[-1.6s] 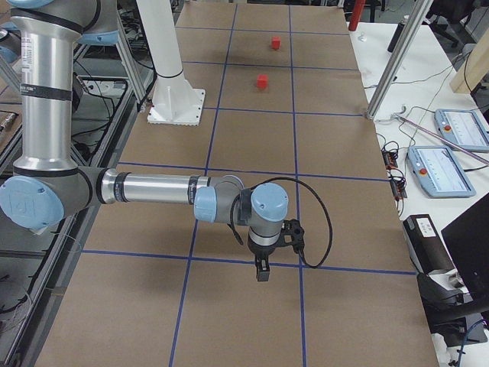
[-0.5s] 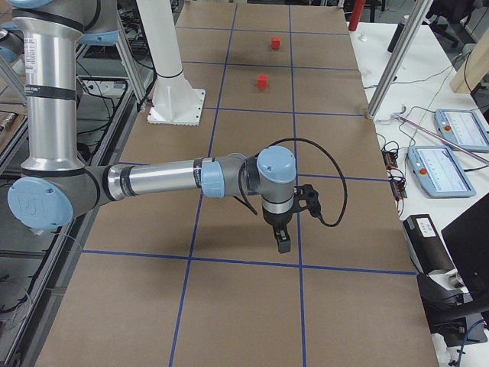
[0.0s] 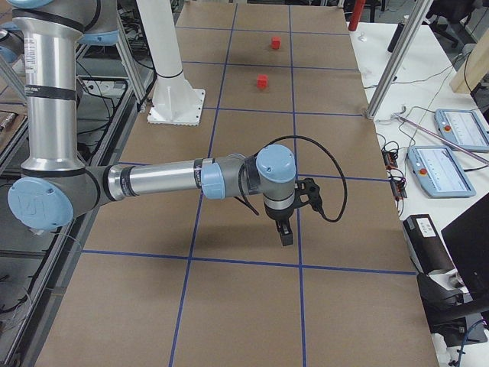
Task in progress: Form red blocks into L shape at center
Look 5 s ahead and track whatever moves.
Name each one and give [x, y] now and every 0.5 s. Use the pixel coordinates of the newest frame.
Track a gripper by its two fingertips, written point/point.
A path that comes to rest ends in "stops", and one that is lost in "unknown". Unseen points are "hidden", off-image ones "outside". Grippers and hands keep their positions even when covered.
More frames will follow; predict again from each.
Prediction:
red block: hidden hidden [229, 185] [229, 185] [229, 185] [229, 185] [229, 185] [232, 179] [239, 165] [245, 152] [248, 137]
robot's right gripper: [279, 211]/[286, 237] [274, 179]/[274, 203] [262, 172]/[254, 189] [249, 171]/[238, 186] [243, 172]/[232, 186] [239, 177]/[228, 191] [237, 177]/[227, 191] [235, 179]/[227, 190] [236, 175]/[232, 184] [248, 147]/[248, 156] [254, 123]/[254, 131]

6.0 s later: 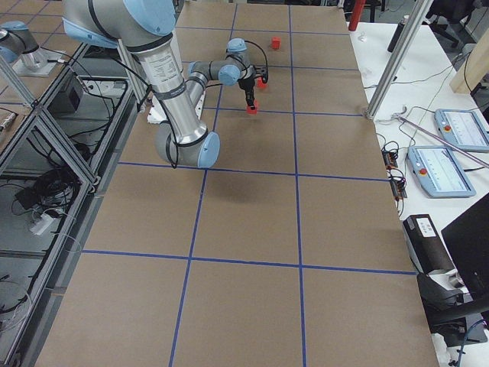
robot's left gripper: outside outside outside outside outside outside outside outside [288, 22]/[283, 28] [274, 51]/[270, 57] [264, 69]/[261, 77]
robot's right gripper: [253, 104]/[253, 111] [257, 101]/[256, 107] [260, 102]/[259, 108] [261, 102]/[260, 109] [261, 103]/[260, 109] [261, 102]/[260, 109] [262, 96]/[260, 107] [278, 89]/[275, 101] [303, 108]/[304, 122] [307, 150]/[313, 168] [298, 179]/[305, 199]

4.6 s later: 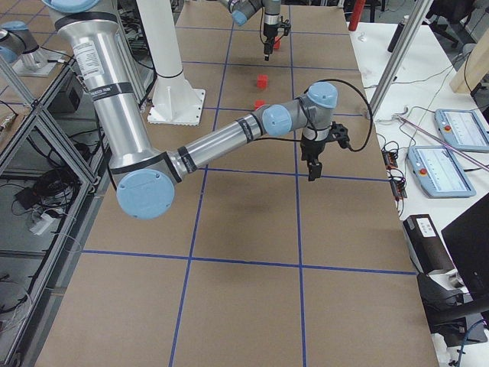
red block: [262, 81] [262, 81] [262, 81] [263, 82] [268, 86] [273, 90] [273, 97] [272, 105] stops
robot's left gripper: [270, 56]/[267, 62] [264, 71]/[262, 79] [265, 75]/[263, 84] [264, 79]/[262, 86] [263, 81]/[262, 86] [274, 87]/[273, 92] [282, 98]/[281, 104] [275, 104]/[274, 111] [272, 105]/[271, 112] stops
robot's right gripper: [304, 162]/[311, 180] [298, 179]/[305, 200] stops

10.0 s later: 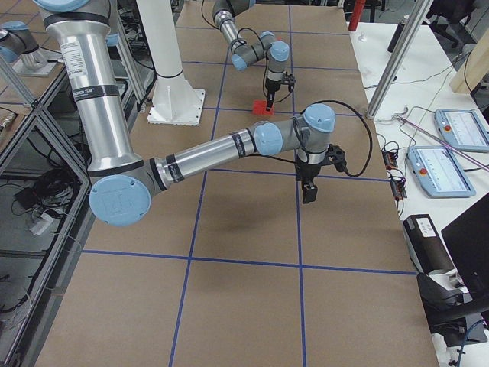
robot's left gripper: [269, 105]/[268, 112] [270, 100]/[268, 110] [272, 79]/[269, 88] [278, 44]/[274, 52] [285, 27]/[283, 36] [285, 34]/[284, 42] [279, 35]/[278, 42] [276, 36]/[275, 43] [276, 38]/[275, 44] [277, 39]/[276, 44] [288, 39]/[286, 43]
robot's right gripper: [299, 181]/[305, 202] [299, 182]/[305, 202] [298, 182]/[305, 203] [296, 186]/[302, 207] [295, 188]/[301, 209] [294, 195]/[299, 217] [289, 208]/[294, 232] [288, 210]/[293, 234] [287, 211]/[292, 235] stops

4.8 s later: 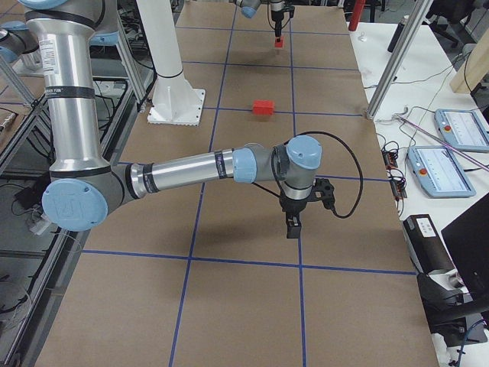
red block: [278, 42] [283, 49] [288, 55] [287, 63] [282, 71] [277, 80] [273, 88] [268, 96] stops
robot's left gripper: [280, 39]/[279, 43] [295, 41]/[291, 45] [296, 51]/[290, 54] [293, 60]/[286, 64] [285, 71]/[277, 75] [281, 79]/[271, 80] [278, 91]/[268, 91] [274, 96]/[265, 96] stops
robot's right gripper: [285, 212]/[290, 237] [284, 213]/[289, 238] [284, 215]/[288, 239] [284, 215]/[288, 239] [284, 215]/[288, 240] [283, 216]/[287, 241] [281, 218]/[284, 243] stops

